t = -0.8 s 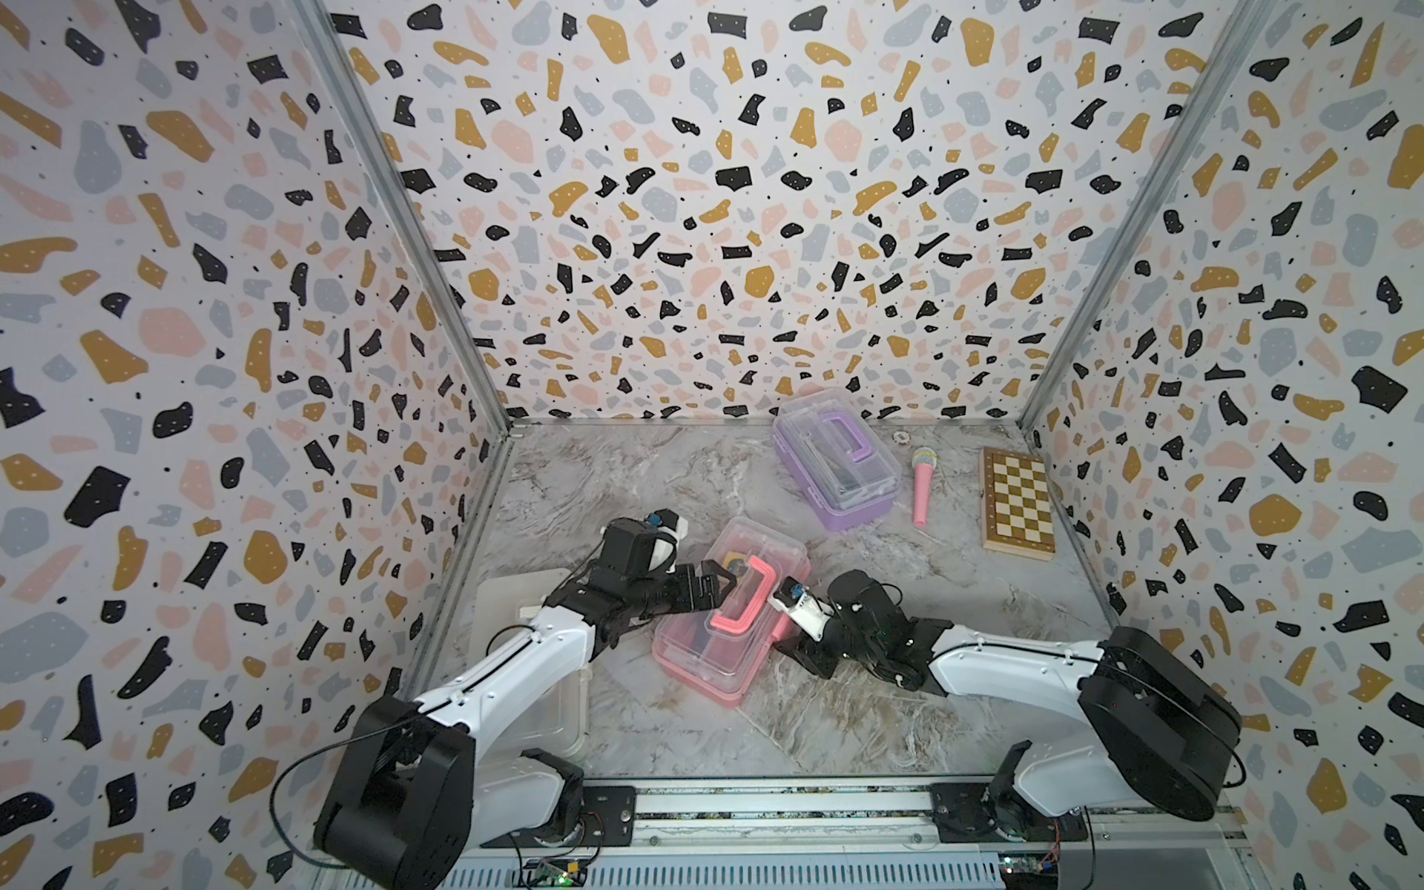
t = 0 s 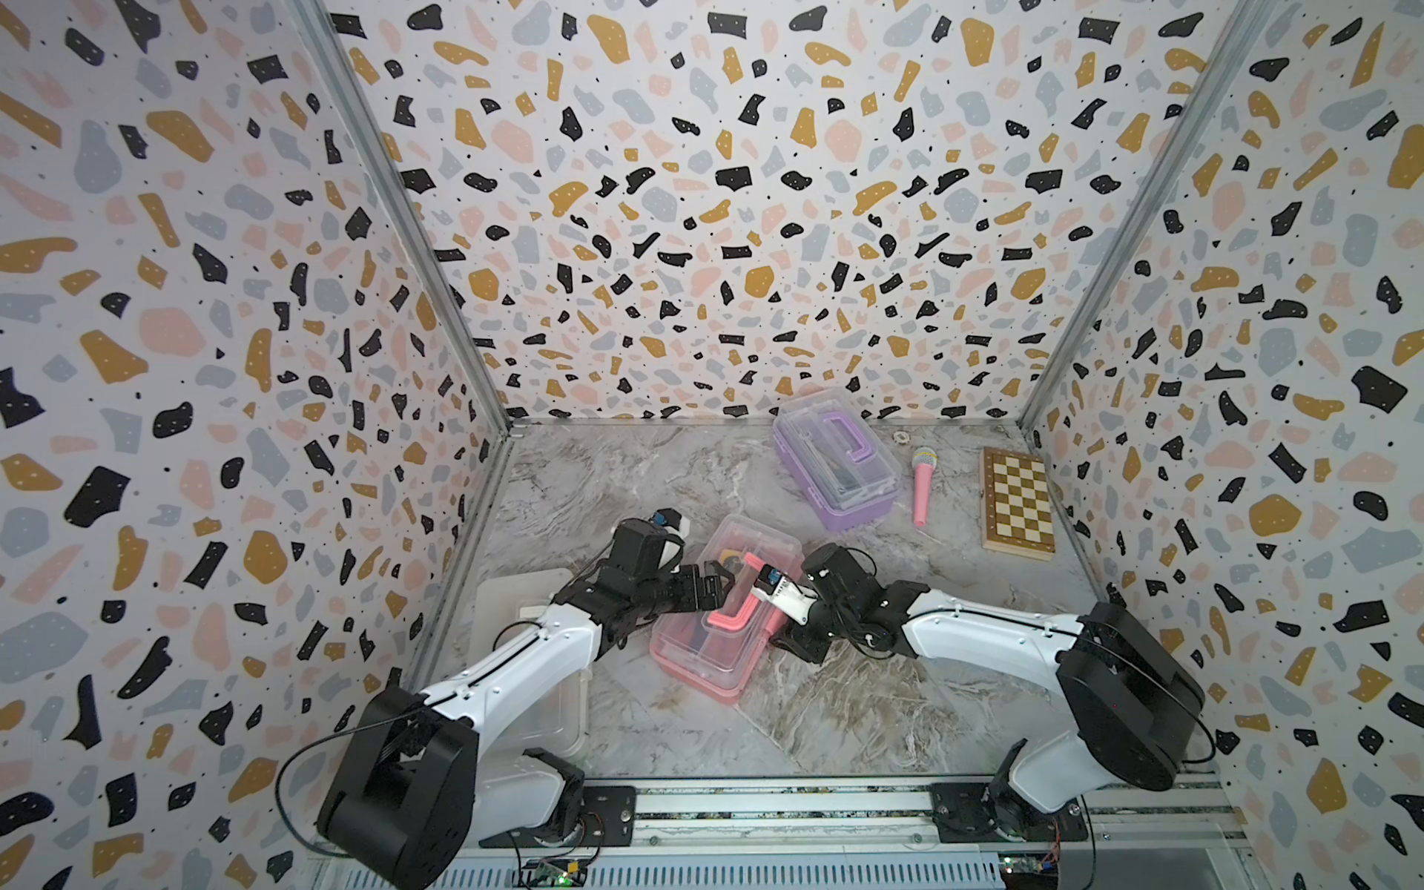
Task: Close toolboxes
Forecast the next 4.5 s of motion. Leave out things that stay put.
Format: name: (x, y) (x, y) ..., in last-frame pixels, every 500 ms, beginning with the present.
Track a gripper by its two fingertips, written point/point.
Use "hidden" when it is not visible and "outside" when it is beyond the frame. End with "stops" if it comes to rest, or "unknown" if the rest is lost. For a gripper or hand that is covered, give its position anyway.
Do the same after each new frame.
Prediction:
left gripper: (725, 570)/(732, 587) (724, 573)/(730, 589) (722, 575)/(728, 591) (719, 576)/(725, 592) (719, 573)/(726, 589) (715, 559)/(728, 577) (556, 529)/(634, 526) (536, 534)/(619, 530) (540, 526)/(611, 520) (543, 523)/(610, 516)
right gripper: (772, 639)/(781, 612) (777, 645)/(789, 620) (777, 634)/(776, 611) (770, 614)/(754, 594) (768, 604)/(751, 587) (819, 561)/(812, 542) (932, 534)/(985, 530) (955, 556)/(1023, 561) stops

